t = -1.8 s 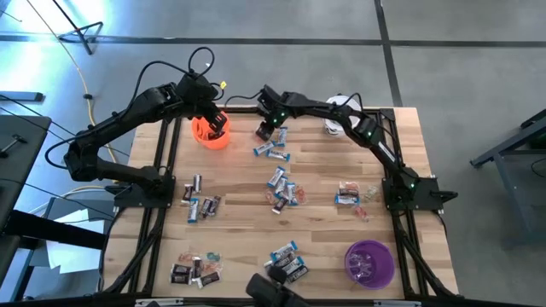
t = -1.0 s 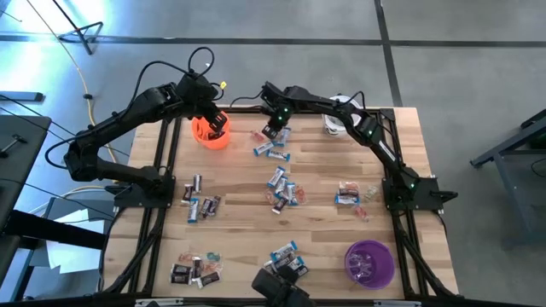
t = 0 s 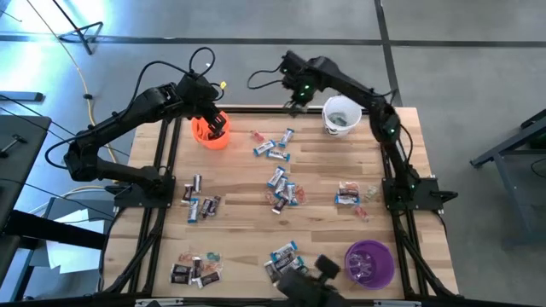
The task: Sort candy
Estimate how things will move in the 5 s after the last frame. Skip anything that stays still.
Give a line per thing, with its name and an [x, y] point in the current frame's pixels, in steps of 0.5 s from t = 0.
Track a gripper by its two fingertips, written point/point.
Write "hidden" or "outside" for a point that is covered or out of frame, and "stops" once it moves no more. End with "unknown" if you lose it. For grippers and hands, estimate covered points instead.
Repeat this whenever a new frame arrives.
robot's left gripper: [215, 105]/[220, 110] [215, 105]/[220, 111] [215, 105]/[220, 111] [215, 105]/[220, 110] [215, 105]/[220, 110] [215, 105]/[220, 110] [215, 105]/[220, 110] [237, 112]/[240, 118] [245, 130]/[245, 137] [251, 123]/[252, 130] [251, 125]/[250, 131]
robot's right gripper: [302, 100]/[302, 100] [333, 86]/[333, 86] [336, 107]/[336, 107] [341, 108]/[341, 108] [343, 115]/[349, 110] [348, 113]/[355, 109] [296, 113]/[301, 108] [296, 125]/[301, 120] [312, 132]/[317, 127] [318, 130]/[323, 125] [321, 130]/[326, 125]

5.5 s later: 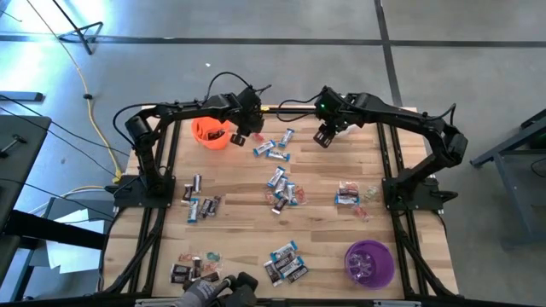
red wrapped hard candy: [258, 136] [258, 136] [258, 136] [258, 136] hidden hidden hidden hidden hidden hidden [275, 88]
robot's left gripper: [257, 125]/[254, 131] [254, 129]/[252, 134] [255, 126]/[253, 132] [257, 128]/[255, 134] [262, 134]/[259, 139] [263, 135]/[260, 141] [258, 139]/[258, 139] [259, 135]/[259, 135] [266, 122]/[266, 122] [272, 90]/[272, 90] [276, 84]/[276, 84]
robot's right gripper: [322, 131]/[327, 125] [322, 131]/[327, 125] [322, 131]/[327, 125] [322, 131]/[327, 125] [322, 131]/[327, 125] [323, 131]/[327, 125] [323, 131]/[327, 125] [323, 131]/[327, 125] [318, 127]/[322, 122] [297, 112]/[302, 107] [280, 100]/[285, 93]

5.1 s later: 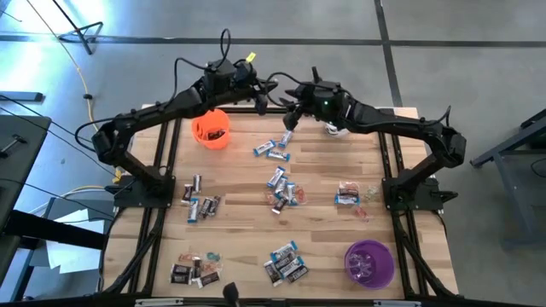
red wrapped hard candy: [275, 88] [278, 90] [281, 92] [284, 94] [285, 93] [286, 91] [296, 89] hidden hidden hidden hidden
robot's left gripper: [277, 85]/[277, 85] [283, 88]/[283, 88] [285, 91]/[285, 91] [285, 91]/[285, 91] [283, 88]/[284, 88] [282, 84]/[285, 91] [268, 70]/[273, 78] [253, 63]/[259, 69] [253, 63]/[259, 69] [250, 71]/[256, 77] [239, 91]/[244, 97]
robot's right gripper: [279, 98]/[285, 91] [279, 95]/[284, 89] [278, 94]/[283, 88] [280, 92]/[281, 91] [281, 93]/[281, 93] [282, 94]/[282, 94] [308, 90]/[308, 90] [351, 99]/[351, 99] [345, 101]/[349, 100] [353, 136]/[359, 134] [360, 165]/[365, 161]

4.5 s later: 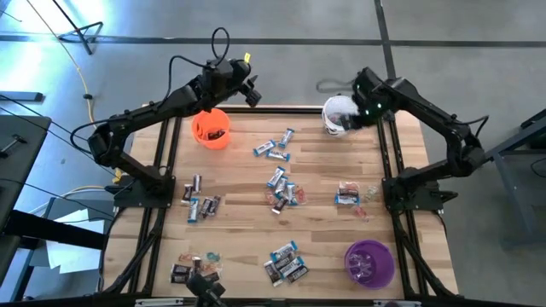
robot's left gripper: [250, 71]/[256, 77] [239, 91]/[244, 97] [240, 97]/[245, 104] [230, 87]/[236, 93] [209, 66]/[216, 71] [188, 51]/[196, 56] stops
robot's right gripper: [353, 136]/[359, 134] [360, 165]/[365, 161] [363, 188]/[370, 185] [367, 187]/[374, 188] [366, 189]/[372, 192] [363, 193]/[370, 197] [368, 187]/[375, 191] [360, 195]/[366, 199] [361, 194]/[368, 197] [369, 195]/[376, 198] [367, 192]/[373, 196]

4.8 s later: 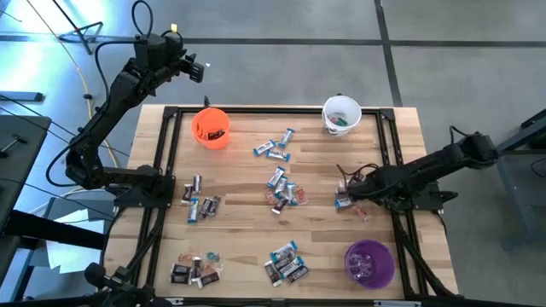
robot's left gripper: [187, 51]/[195, 54] [187, 51]/[195, 54] [187, 51]/[195, 54] [187, 51]/[195, 54] [191, 52]/[198, 56] [191, 52]/[198, 56] [191, 53]/[198, 56] [191, 53]/[198, 57] [191, 57]/[198, 60] [192, 57]/[199, 60] [205, 64]/[212, 68]
robot's right gripper: [366, 193]/[372, 197] [369, 193]/[369, 193] [363, 190]/[363, 190] [357, 167]/[357, 167] [361, 130]/[361, 130] [359, 103]/[359, 103] [347, 97]/[347, 97] [340, 101]/[345, 103] [333, 136]/[337, 137] [342, 163]/[347, 162] [362, 158]/[366, 155]

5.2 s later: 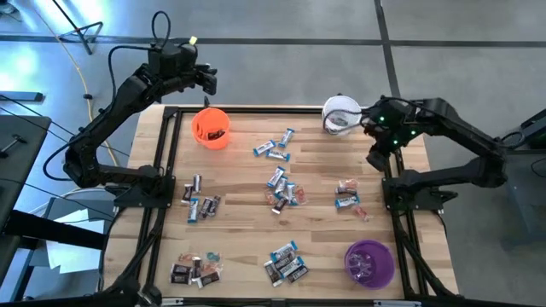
robot's left gripper: [211, 68]/[217, 72] [222, 77]/[228, 81] [222, 79]/[228, 84] [221, 82]/[227, 85] [220, 81]/[226, 84] [220, 80]/[226, 84] [219, 80]/[226, 84] [219, 80]/[226, 84] [220, 81]/[226, 84] [223, 83]/[229, 87] [222, 85]/[228, 89]
robot's right gripper: [367, 160]/[369, 155] [370, 160]/[370, 153] [364, 171]/[364, 165] [360, 179]/[360, 173] [353, 177]/[353, 171] [356, 182]/[356, 177] [350, 186]/[351, 181] [345, 186]/[345, 181] [345, 187]/[345, 182] [344, 185]/[344, 185] [344, 178]/[344, 178]

